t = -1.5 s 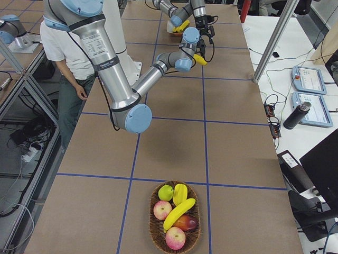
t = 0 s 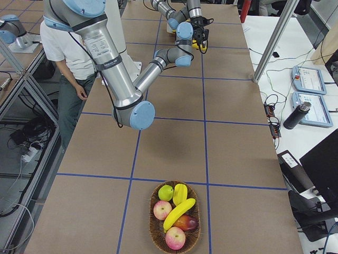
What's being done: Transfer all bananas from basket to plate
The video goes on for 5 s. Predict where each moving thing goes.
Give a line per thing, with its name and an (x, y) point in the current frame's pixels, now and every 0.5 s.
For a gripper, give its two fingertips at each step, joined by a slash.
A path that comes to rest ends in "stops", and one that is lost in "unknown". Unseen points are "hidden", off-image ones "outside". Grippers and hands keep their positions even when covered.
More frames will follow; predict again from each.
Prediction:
yellow banana: (194, 46) (193, 42) (192, 38) (187, 32) (180, 25) (175, 20) (175, 20) (176, 19) (175, 19) (172, 21) (170, 23)
robot's left gripper: (197, 50)/(204, 48) (197, 50)/(202, 48) (197, 44)/(201, 43) (192, 31)/(196, 31) (180, 22)/(184, 24) (178, 17)/(182, 19) (180, 17)/(184, 18) (180, 17)/(184, 18) (176, 16)/(179, 18) (171, 20)/(175, 21) (170, 20)/(174, 21)
robot's right gripper: (182, 42)/(182, 48) (181, 40)/(182, 49) (185, 47)/(186, 61) (192, 63)/(191, 77) (195, 71)/(194, 85) (195, 73)/(194, 88) (194, 74)/(193, 89) (193, 75)/(192, 90) (193, 75)/(191, 90) (191, 76)/(190, 90) (190, 77)/(188, 92)

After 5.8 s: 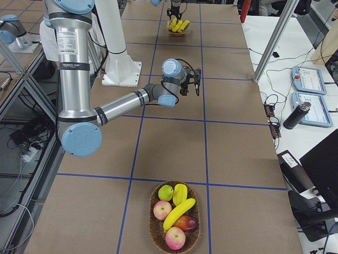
yellow banana: (178, 213) (178, 213) (178, 213) (178, 213) (178, 213) (178, 213) (178, 213) (177, 214) (176, 214) (180, 212) (184, 210)
robot's left gripper: (169, 20)/(175, 22) (169, 18)/(177, 20) (178, 16)/(188, 17) (185, 16)/(195, 17) stops
robot's right gripper: (189, 76)/(188, 91) (189, 77)/(188, 92) (190, 107)/(189, 123) (186, 160)/(187, 178) (183, 185)/(191, 203) (182, 195)/(192, 212) (177, 197)/(188, 211) (175, 199)/(187, 212) (175, 203)/(188, 215) (172, 205)/(184, 217) (177, 208)/(183, 215)

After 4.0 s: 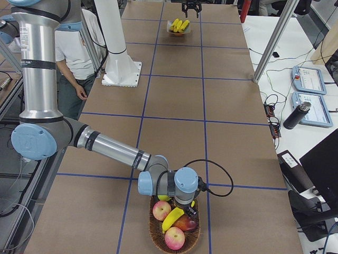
yellow banana: (176, 214) (180, 212) (184, 210) (190, 198) (198, 155) (194, 118) (187, 82) (182, 58) (182, 53) (181, 49) (182, 47)
robot's left gripper: (186, 18)/(196, 18) (186, 18)/(196, 18) (186, 18)/(196, 18) (185, 20)/(195, 20) (187, 26)/(197, 27) (189, 29)/(199, 29) (189, 35)/(199, 33) (186, 38)/(194, 36) (184, 45)/(192, 42) (183, 47)/(190, 45) (183, 48)/(190, 46)
robot's right gripper: (175, 203)/(188, 215) (172, 205)/(184, 217) (177, 208)/(183, 215) (191, 193)/(198, 200) (198, 150)/(204, 157) (194, 101)/(197, 107) (185, 66)/(186, 72) (179, 54)/(180, 60) (178, 49)/(179, 55) (180, 45)/(180, 51) (179, 43)/(180, 49)

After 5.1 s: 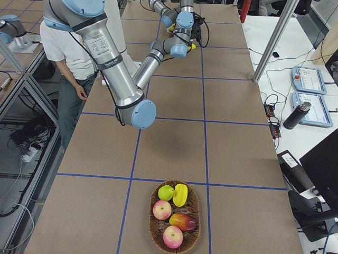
yellow banana: (182, 47) (181, 46) (180, 45) (181, 39) (185, 28) (185, 20) (186, 19) (185, 21) (184, 23) (182, 25) (182, 26)
robot's left gripper: (184, 49)/(190, 47) (185, 49)/(188, 48) (185, 49)/(188, 47) (187, 44)/(191, 43) (191, 27)/(195, 27) (188, 16)/(192, 17) (185, 15)/(190, 15) (185, 15)/(189, 15) (184, 18)/(188, 18) (181, 23)/(185, 23) (180, 23)/(186, 23)
robot's right gripper: (179, 43)/(180, 49) (179, 42)/(180, 48) (179, 38)/(181, 51) (182, 47)/(182, 62) (189, 65)/(188, 81) (194, 80)/(192, 95) (194, 87)/(192, 102) stops

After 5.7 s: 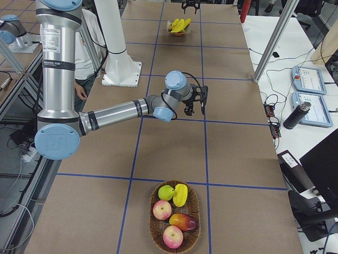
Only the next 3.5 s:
robot's left gripper: (183, 14)/(193, 14) (187, 9)/(197, 10) (190, 2)/(196, 5) outside/(190, 2) outside stops
robot's right gripper: (195, 96)/(193, 111) (199, 130)/(197, 147) (195, 151)/(196, 169) (191, 158)/(192, 176) (190, 154)/(191, 172) (192, 151)/(192, 169) stops

